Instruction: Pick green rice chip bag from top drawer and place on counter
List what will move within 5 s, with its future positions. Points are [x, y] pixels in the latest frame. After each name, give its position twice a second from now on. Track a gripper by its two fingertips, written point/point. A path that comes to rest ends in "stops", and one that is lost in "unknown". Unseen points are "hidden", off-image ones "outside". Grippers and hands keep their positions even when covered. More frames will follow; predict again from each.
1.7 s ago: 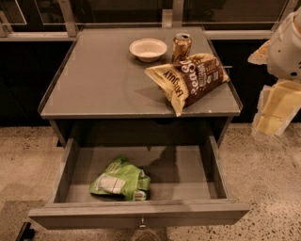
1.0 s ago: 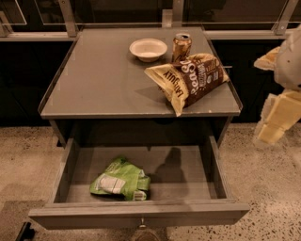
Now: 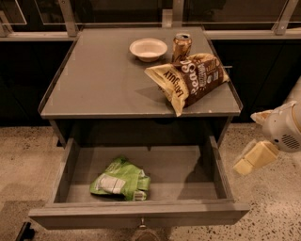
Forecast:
robot gripper: [236, 170]/[252, 116] [217, 181]/[234, 131] [199, 191]/[216, 146] [180, 196]/[198, 154] [159, 192]/[177, 149] [146, 187]/[165, 146] [139, 185]/[159, 147] [135, 186]/[153, 150] [131, 188]/[148, 154] [131, 189]/[145, 159] [131, 190]/[143, 163]

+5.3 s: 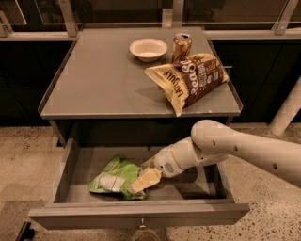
green rice chip bag: [119, 179] [118, 177] [118, 177] [119, 175] [123, 172] [126, 165] [126, 159] [130, 155] [129, 158] [116, 140] [95, 119]
robot gripper: [130, 191]/[141, 166] [131, 184]/[138, 171] [132, 182]/[136, 173] [133, 180]/[137, 171] [134, 172]/[138, 163] [135, 161]/[139, 152] [132, 151]/[135, 141] [126, 141]/[129, 133] [123, 141]/[126, 133] [105, 121]/[106, 114] [79, 99]/[81, 93]

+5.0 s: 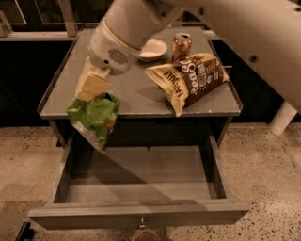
green rice chip bag: [95, 119] [71, 106] [58, 100] [50, 96] [43, 92] [44, 79] [48, 55] [65, 51] [79, 52] [85, 61] [86, 72]
robot gripper: [79, 99]/[81, 93] [54, 86]/[57, 81] [41, 78]/[45, 73] [34, 72]/[38, 68] [27, 67]/[32, 64] [28, 53]/[33, 50] [32, 28]/[37, 26] [50, 24]/[55, 21] [67, 26]/[71, 23] [75, 35]/[79, 32] [79, 47]/[84, 44]

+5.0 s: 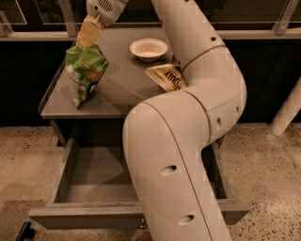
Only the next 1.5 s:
robot gripper: [79, 47]/[84, 44] [76, 48]/[85, 44] [73, 49]/[87, 43] [71, 50]/[88, 43]

